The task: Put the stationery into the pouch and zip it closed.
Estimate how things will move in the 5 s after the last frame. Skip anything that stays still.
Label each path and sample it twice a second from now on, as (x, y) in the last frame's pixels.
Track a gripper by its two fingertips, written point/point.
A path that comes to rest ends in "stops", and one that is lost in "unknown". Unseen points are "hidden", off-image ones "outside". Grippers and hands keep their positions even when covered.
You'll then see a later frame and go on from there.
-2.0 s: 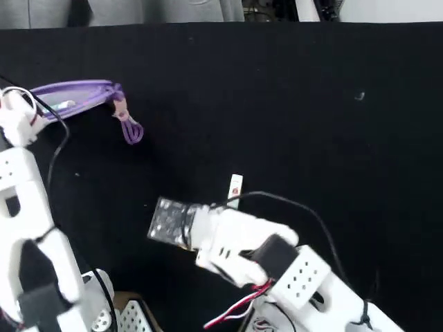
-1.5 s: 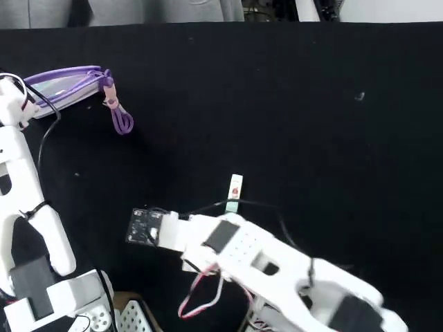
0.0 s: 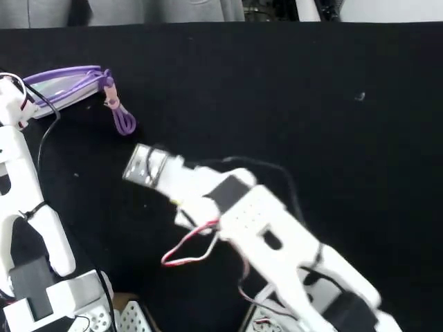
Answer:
purple mesh zipper pouch: (64, 91) (88, 95) (118, 100) (128, 101) (129, 101) (129, 101) (129, 101) (129, 102) (125, 100) (122, 101) (121, 104)
yellow patterned pen: (213, 220) (194, 155) (182, 114) (189, 106) (181, 103) (155, 92) (138, 97) (130, 102) (125, 100) (121, 101) (114, 105)
green and white glue stick: (50, 99) (69, 104) (99, 107) (109, 107) (110, 107) (110, 107) (110, 108) (109, 108) (108, 108) (106, 111) (106, 114)
orange capped marker: hidden (90, 96) (117, 101) (127, 102) (127, 102) (127, 102) (127, 103) (127, 103) (123, 106) (120, 110) hidden
left gripper: (28, 103)/(32, 100) (53, 108)/(57, 105) (85, 110)/(89, 108) (95, 111)/(99, 108) (96, 111)/(100, 108) (96, 111)/(100, 108) (95, 110)/(99, 107) (93, 110)/(97, 107) (85, 104)/(89, 101) (80, 101)/(84, 98) (82, 101)/(87, 99)
right gripper: (176, 206)/(180, 199) (170, 142)/(177, 135) (157, 101)/(169, 88) (168, 96)/(185, 81) (170, 100)/(186, 87) (147, 91)/(160, 78) (136, 93)/(149, 82) (141, 85)/(168, 71) (159, 65)/(192, 51) (152, 67)/(179, 52) (128, 81)/(153, 63)

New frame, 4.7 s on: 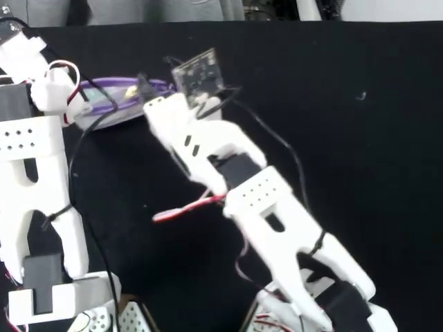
purple mesh zipper pouch: (120, 102) (122, 106) (131, 95) (154, 95) (135, 95) stops
yellow patterned pen: (120, 102) (111, 107) (122, 97) (154, 96) (137, 91) (137, 91) (137, 90) (137, 89) (136, 88) (139, 81) (139, 83)
green and white glue stick: (105, 113) (106, 116) (118, 106) (143, 109) (122, 112) stops
orange capped marker: (119, 111) hidden hidden (161, 109) (135, 108) stops
left gripper: (80, 101)/(84, 98) (84, 102)/(88, 99) (89, 91)/(93, 89) (107, 84)/(111, 82) (96, 90)/(100, 87) stops
right gripper: (141, 74)/(166, 58) (120, 85)/(145, 66) (156, 65)/(186, 44) (218, 29)/(258, 8) (192, 38)/(226, 24) (167, 64)/(195, 50) (150, 77)/(172, 64) (145, 70)/(161, 60) (140, 63)/(150, 57) (144, 57)/(154, 51) (144, 58)/(160, 51)

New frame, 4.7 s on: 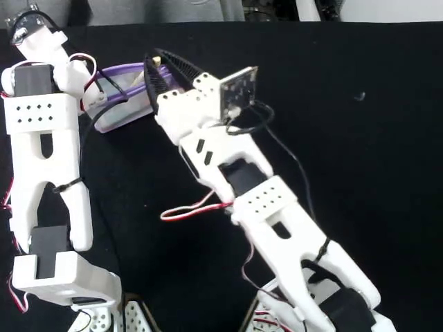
purple mesh zipper pouch: (134, 95) (134, 95) (132, 93) (135, 81) (138, 73) (133, 84) stops
yellow patterned pen: (141, 79) (138, 86) (135, 94) (137, 90) (140, 84) (134, 94) stops
white and mint eraser: hidden hidden hidden (234, 194) (234, 194) (234, 194) (234, 194) (234, 194) (233, 194) (230, 192) (227, 181)
green and white glue stick: (120, 111) (120, 111) (120, 109) (125, 97) (128, 91) (123, 101) stops
orange capped marker: (133, 107) (133, 107) (133, 105) (139, 94) (142, 87) (136, 98) stops
left gripper: (94, 90)/(98, 87) (94, 89)/(98, 87) (91, 85)/(96, 82) (93, 72)/(97, 69) (96, 66)/(100, 64) (91, 74)/(96, 71) stops
right gripper: (146, 55)/(156, 49) (143, 60)/(164, 52) (156, 52)/(187, 40) (205, 23)/(242, 13) (232, 10)/(269, 3) (239, 46)/(276, 43) (234, 118)/(269, 114) (226, 161)/(256, 159) (223, 177)/(247, 178) (222, 181)/(240, 182) (222, 174)/(234, 175)

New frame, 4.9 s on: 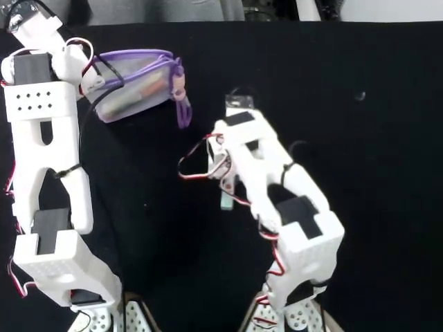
white and mint eraser: (228, 190) (225, 143) (196, 77) (168, 33) (152, 37) (142, 49) hidden hidden hidden hidden hidden
right gripper: (222, 184)/(235, 185) (220, 133)/(233, 134) (188, 77)/(204, 75) (159, 33)/(178, 30) (143, 37)/(162, 32) (132, 49)/(151, 42) (133, 50)/(167, 35) (190, 32)/(234, 22) (171, 83)/(208, 68) (170, 82)/(194, 72) (169, 80)/(185, 75)

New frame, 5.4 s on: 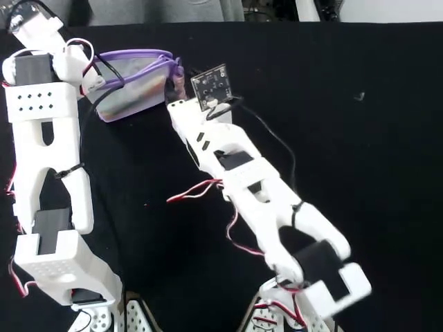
purple mesh zipper pouch: (134, 84) (134, 84) (135, 84) (143, 81) (158, 79) (174, 78) (182, 110) (188, 140) (181, 148) (176, 152) (175, 160)
yellow patterned pen: (134, 93) (134, 93) (135, 93) (143, 92) (160, 93) (179, 95) (182, 118) (186, 141) (178, 150) (173, 153) (174, 162)
green and white glue stick: (123, 100) (123, 100) (124, 100) (131, 100) (149, 99) (170, 98) (182, 135) (194, 171) (190, 178) (189, 176) (189, 186)
orange capped marker: (136, 97) (136, 97) (137, 97) (144, 96) (162, 98) (182, 101) (181, 129) (179, 155) (174, 162) (170, 165) (172, 174)
left gripper: (92, 74)/(96, 71) (92, 74)/(96, 71) (93, 75)/(97, 72) (102, 72)/(118, 59) (83, 65)/(105, 44) (55, 55)/(83, 30) (57, 59)/(84, 35) (58, 62)/(84, 40) (38, 69)/(65, 46) (40, 82)/(66, 60) (46, 101)/(73, 82)
right gripper: (168, 79)/(190, 71) (168, 78)/(183, 73) (173, 78)/(187, 72) (187, 65)/(201, 60) (202, 55)/(215, 49) (216, 46)/(229, 39) (202, 56)/(215, 48) (189, 66)/(201, 57) (171, 83)/(184, 74) (178, 108)/(190, 97) (198, 147)/(211, 135)

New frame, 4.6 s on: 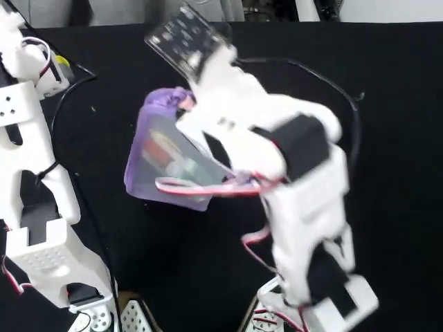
purple mesh zipper pouch: (175, 152) (175, 162) (174, 165) (173, 166) (173, 166) (173, 175) (174, 191) (174, 195) stops
yellow patterned pen: (172, 154) (174, 165) (174, 167) (173, 168) (173, 168) (174, 178) hidden hidden hidden hidden hidden
green and white glue stick: (188, 176) (190, 188) (189, 190) (189, 191) (188, 191) (188, 195) hidden hidden hidden hidden hidden
orange capped marker: (170, 166) (173, 176) (172, 178) (171, 178) (171, 179) (171, 187) hidden hidden hidden hidden hidden
left gripper: (42, 84)/(68, 63) (47, 105)/(74, 87) (53, 159)/(88, 151) (73, 167)/(107, 168) (93, 175)/(127, 185) (118, 187)/(149, 206) (131, 196)/(160, 219) (136, 204)/(166, 229) (134, 198)/(165, 223) (130, 191)/(162, 217) (142, 184)/(171, 216)
right gripper: (181, 113)/(192, 102) (203, 155)/(215, 143) (203, 160)/(215, 148) (202, 160)/(214, 148) (201, 160)/(213, 148) (206, 172)/(217, 160) (207, 198)/(215, 186) (204, 207)/(210, 194) stops

